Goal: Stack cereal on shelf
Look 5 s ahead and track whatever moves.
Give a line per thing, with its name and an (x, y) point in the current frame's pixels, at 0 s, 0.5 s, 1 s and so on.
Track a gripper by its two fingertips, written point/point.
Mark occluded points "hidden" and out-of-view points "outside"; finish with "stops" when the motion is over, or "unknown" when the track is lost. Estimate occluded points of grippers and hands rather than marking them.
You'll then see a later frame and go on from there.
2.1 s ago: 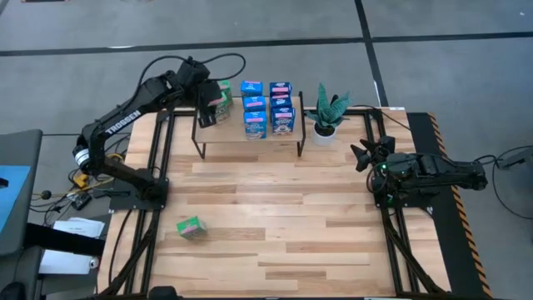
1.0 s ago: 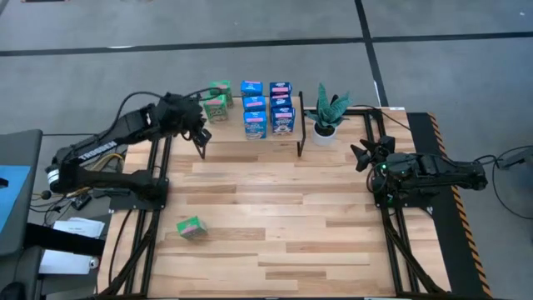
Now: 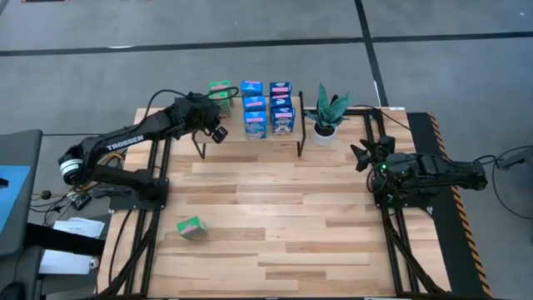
green cereal box: (192, 228) (192, 228) (192, 228) (192, 228) (192, 228) (192, 228) (192, 228) (192, 228) (192, 228) (197, 228) (212, 202)
robot's left gripper: (219, 113)/(221, 116) (222, 113)/(224, 115) (227, 165)/(229, 171) (216, 210)/(218, 219) (194, 225)/(196, 236) (185, 216)/(189, 233) (182, 219)/(187, 236) (182, 218)/(188, 234) (184, 223)/(187, 236) (186, 226)/(189, 234) (203, 205)/(206, 213)

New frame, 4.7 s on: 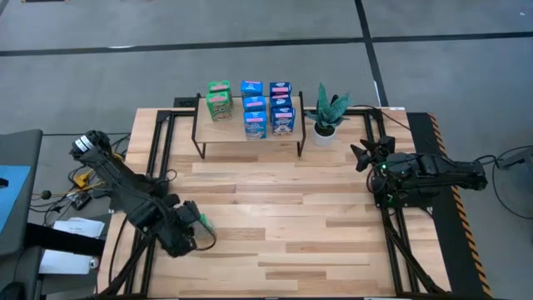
green cereal box: (200, 227) (221, 185) (226, 136) (214, 126) (216, 123) stops
robot's left gripper: (191, 223)/(194, 231) (209, 186)/(213, 193) (215, 134)/(219, 142) (205, 119)/(208, 127) (214, 122)/(214, 130) (214, 113)/(214, 122) (212, 111)/(212, 120) (213, 113)/(213, 121) (213, 110)/(213, 119) (212, 107)/(212, 119) (211, 103)/(212, 119)

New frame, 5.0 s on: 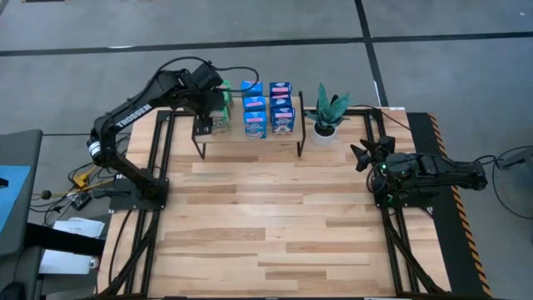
robot's left gripper: (211, 103)/(212, 119) (203, 95)/(208, 111) (202, 84)/(206, 89) (211, 121)/(211, 121) (228, 149)/(228, 149) (211, 147)/(212, 148) (207, 153)/(208, 153) (208, 154)/(208, 154) (204, 148)/(204, 148) (208, 156)/(209, 156) (208, 156)/(208, 156)
robot's right gripper: (351, 145)/(360, 141) (351, 145)/(360, 141) (351, 145)/(361, 140) (353, 142)/(363, 138) (353, 142)/(363, 138) (353, 142)/(363, 138) (352, 144)/(362, 139) (343, 149)/(350, 139) (341, 157)/(344, 146) (335, 174)/(337, 160) (335, 174)/(337, 160)

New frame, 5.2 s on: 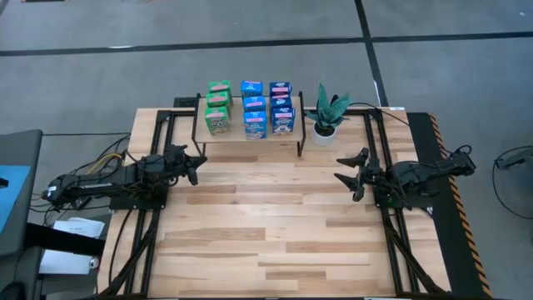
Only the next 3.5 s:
robot's left gripper: (207, 158)/(207, 158) (205, 159)/(205, 159) (207, 172)/(207, 172) stops

